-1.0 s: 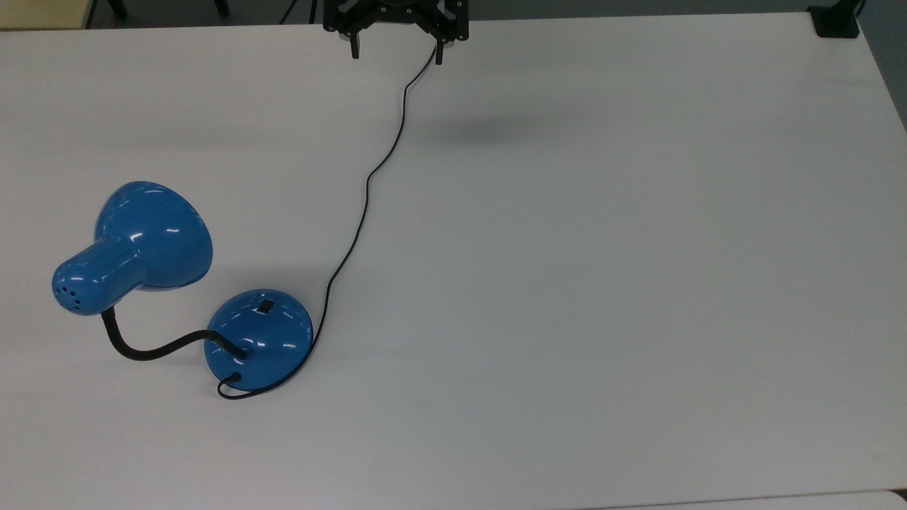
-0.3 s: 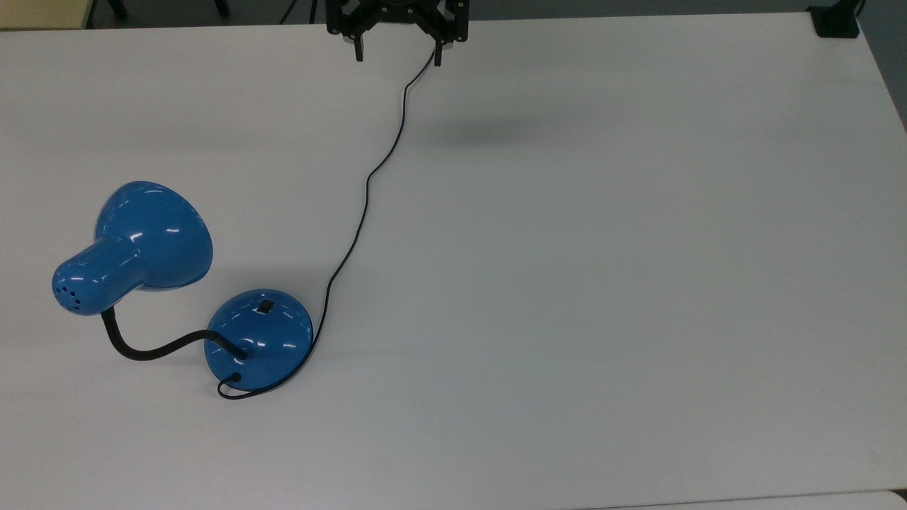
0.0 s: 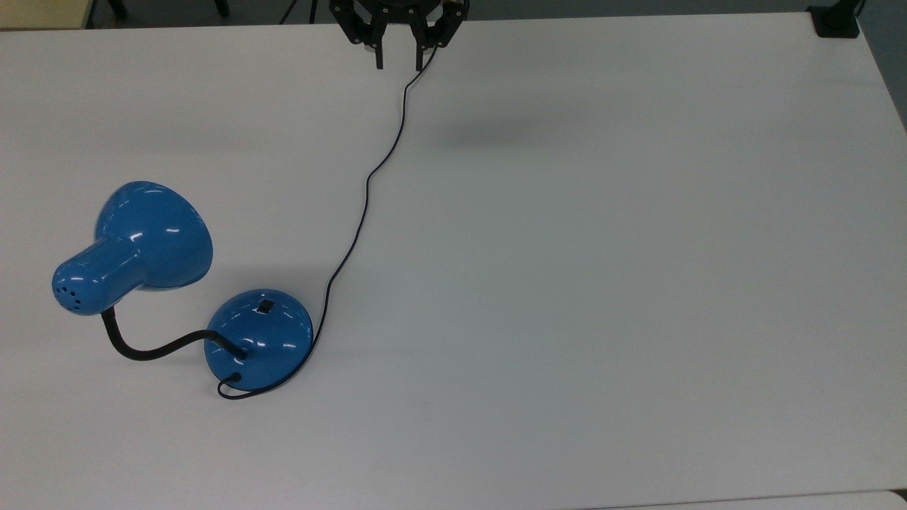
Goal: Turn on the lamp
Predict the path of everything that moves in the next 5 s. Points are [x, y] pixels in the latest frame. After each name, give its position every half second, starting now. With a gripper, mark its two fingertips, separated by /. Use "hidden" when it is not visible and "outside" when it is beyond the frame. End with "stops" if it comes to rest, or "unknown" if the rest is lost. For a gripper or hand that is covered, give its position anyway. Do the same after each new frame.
gripper: [378, 62]/[418, 63] [397, 67]/[398, 67] [350, 143]/[351, 143] [290, 224]/[290, 224] [280, 274]/[280, 275] [269, 303]/[270, 303] [265, 310]/[266, 311] [263, 316]/[263, 316] [263, 307]/[264, 307] [352, 255]/[352, 255] [397, 118]/[405, 119]

